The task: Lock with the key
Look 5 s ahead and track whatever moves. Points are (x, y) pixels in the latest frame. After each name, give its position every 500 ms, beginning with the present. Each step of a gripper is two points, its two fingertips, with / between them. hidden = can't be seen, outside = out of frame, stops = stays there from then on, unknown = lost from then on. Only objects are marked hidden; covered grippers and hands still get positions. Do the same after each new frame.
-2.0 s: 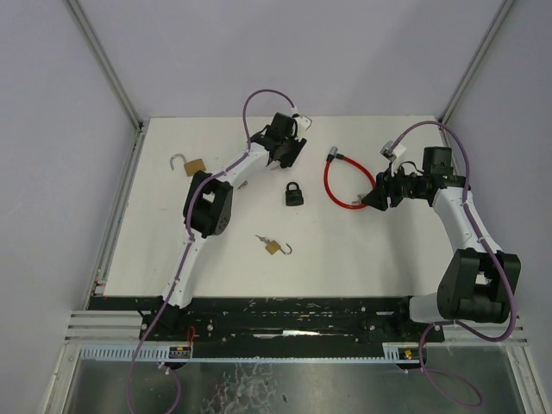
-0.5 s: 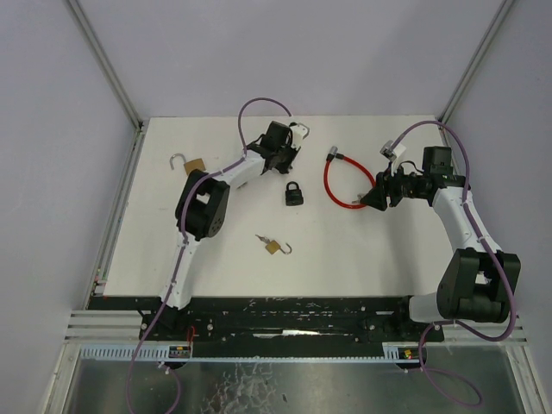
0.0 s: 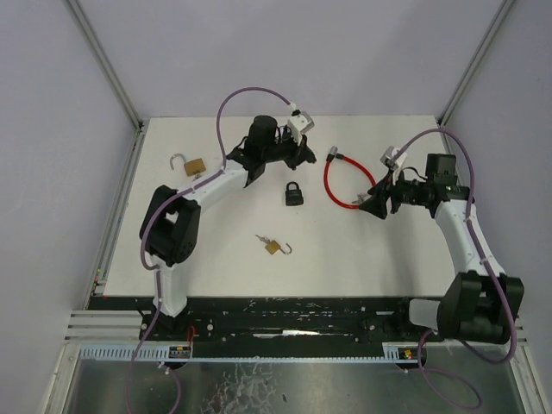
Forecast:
black-headed keys on a ring: (309, 158) (333, 208) (341, 220) (343, 221) (343, 220) (343, 218) (343, 219) (343, 218) (342, 216) (345, 212) (344, 206)
robot's left gripper: (314, 154)/(314, 154) (343, 207)/(343, 207) (346, 219)/(346, 219) (348, 221)/(348, 221) (346, 216)/(346, 216) (347, 215)/(347, 215) (347, 215)/(347, 215) (347, 212)/(347, 212) (347, 212)/(347, 212) (346, 207)/(347, 213) (325, 200)/(330, 225)
robot's right gripper: (358, 206)/(367, 193) (354, 230)/(362, 199) (344, 236)/(348, 209) (339, 234)/(342, 215) (340, 228)/(344, 210) (339, 224)/(343, 210) (340, 226)/(342, 218) (345, 218)/(346, 214) (346, 218)/(347, 215) (348, 213)/(349, 210) (351, 209)/(352, 206)

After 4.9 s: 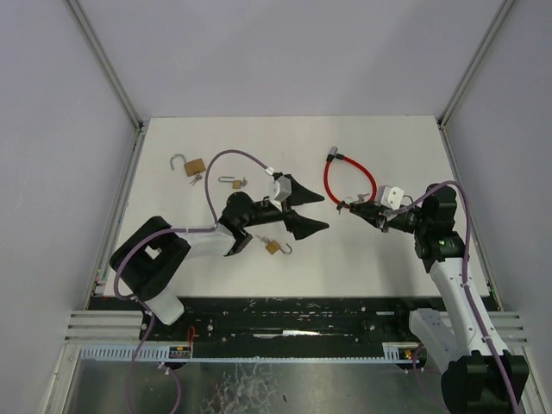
black-headed keys on a ring: (344, 206) (344, 202) (344, 200) (343, 201) (349, 201) (355, 202) (347, 207) (340, 212) (340, 215) (342, 217) (344, 218)
robot's left gripper: (327, 201)/(332, 223) (329, 200)/(335, 221) (338, 203)/(342, 218) (344, 206)/(345, 209) (343, 208)/(343, 208) (353, 204)/(353, 204) (340, 209)/(340, 209) (334, 213)/(334, 213) stops
robot's right gripper: (350, 210)/(352, 207) (352, 206)/(354, 203) (352, 205)/(353, 203) (352, 205)/(353, 202) (356, 206)/(357, 203) (365, 211)/(378, 186) (360, 214)/(369, 181) (347, 220)/(348, 202) (341, 211)/(342, 203) (340, 211)/(340, 208) (341, 213)/(341, 213)

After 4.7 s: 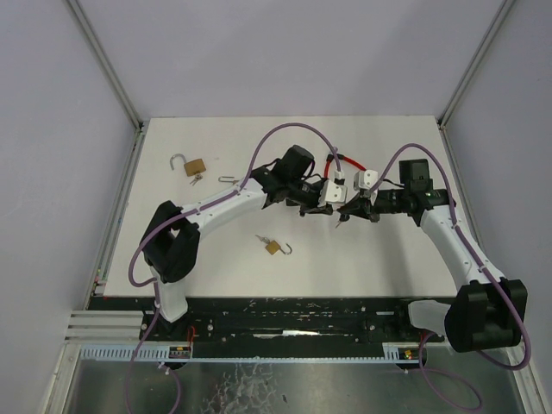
black-headed keys on a ring: (342, 217) (345, 219) (346, 218) (345, 217) (345, 218) (345, 227) (345, 228) (344, 225) (340, 226) (341, 213) (362, 217)
robot's left gripper: (334, 215)/(334, 215) (335, 210)/(333, 220) (328, 199)/(327, 215) (332, 203)/(330, 219) (309, 171)/(322, 197) (289, 153)/(314, 161) (286, 178)/(305, 173) (284, 185)/(304, 178) (282, 189)/(302, 180) (281, 191)/(302, 183) (282, 181)/(303, 174)
robot's right gripper: (340, 211)/(340, 211) (342, 213)/(342, 213) (344, 210)/(344, 210) (343, 209)/(343, 209) (344, 210)/(344, 210) (344, 217)/(344, 217) (344, 220)/(344, 220) (343, 216)/(343, 216) (340, 220)/(340, 220) (343, 203)/(343, 203) (364, 204)/(364, 204)

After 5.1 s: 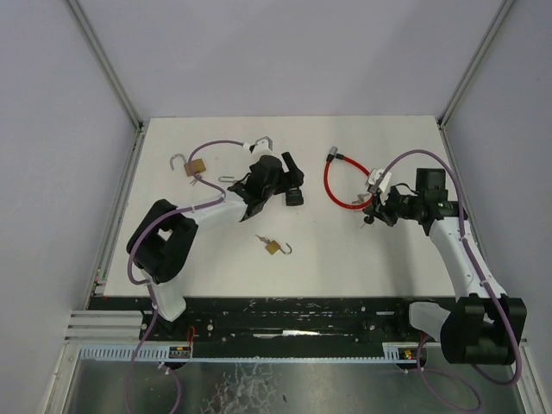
black-headed keys on a ring: (368, 219) (350, 225) (337, 229) (333, 228) stops
robot's left gripper: (282, 182)/(302, 175) (283, 179)/(303, 173) (285, 179)/(304, 174) (284, 180)/(303, 174) (284, 179)/(303, 174) (284, 180)/(303, 174) (285, 175)/(304, 169) (283, 181)/(302, 176) (283, 195)/(303, 189) (286, 196)/(302, 192) (290, 196)/(302, 193)
robot's right gripper: (365, 210)/(365, 210) (348, 219)/(348, 219) (338, 219)/(338, 219) (331, 215)/(331, 215) (327, 213)/(328, 212) (327, 222)/(332, 215) (332, 211)/(338, 199) (337, 210)/(344, 196) stops

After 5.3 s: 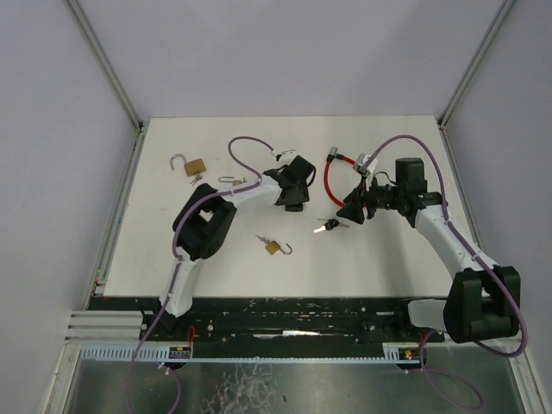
black padlock: (294, 200) (310, 189) (320, 190) (329, 194) (334, 192) (335, 192) (338, 190) (343, 200) (347, 213) stops
robot's left gripper: (289, 200)/(302, 198) (306, 189)/(318, 186) (318, 191)/(327, 188) (327, 198)/(336, 194) (332, 197)/(341, 193) (335, 196)/(344, 192) (335, 196)/(354, 191) (317, 193)/(336, 194) (309, 188)/(323, 194) (322, 206)/(332, 212) (331, 214)/(340, 220)
robot's right gripper: (337, 213)/(343, 201) (338, 211)/(346, 198) (339, 210)/(348, 191) (338, 207)/(347, 191) (335, 207)/(343, 196) (336, 202)/(339, 198) (342, 197)/(344, 194) (346, 196)/(348, 193) (350, 197)/(352, 197) stops

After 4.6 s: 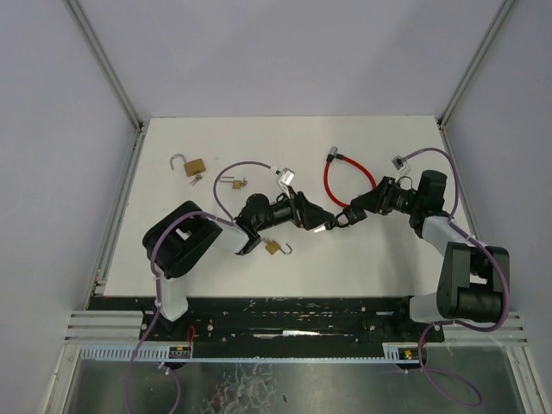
black padlock: (350, 216) (350, 213) (346, 211) (332, 208) (311, 189) (299, 180) stops
robot's left gripper: (324, 209)/(334, 215) (338, 213)/(346, 219) (353, 215)/(356, 218) (344, 215)/(345, 215) (311, 189)/(313, 188) (301, 185)/(308, 180) (280, 182)/(301, 168) (305, 178)/(332, 189) (321, 213)/(340, 219) (324, 221)/(332, 223) (305, 197)/(307, 197)
robot's right gripper: (352, 201)/(355, 201) (352, 197)/(354, 197) (351, 196)/(353, 195) (351, 195)/(357, 191) (375, 185)/(386, 182) (375, 185)/(387, 182) (375, 185)/(387, 182) (375, 189)/(389, 182) stops

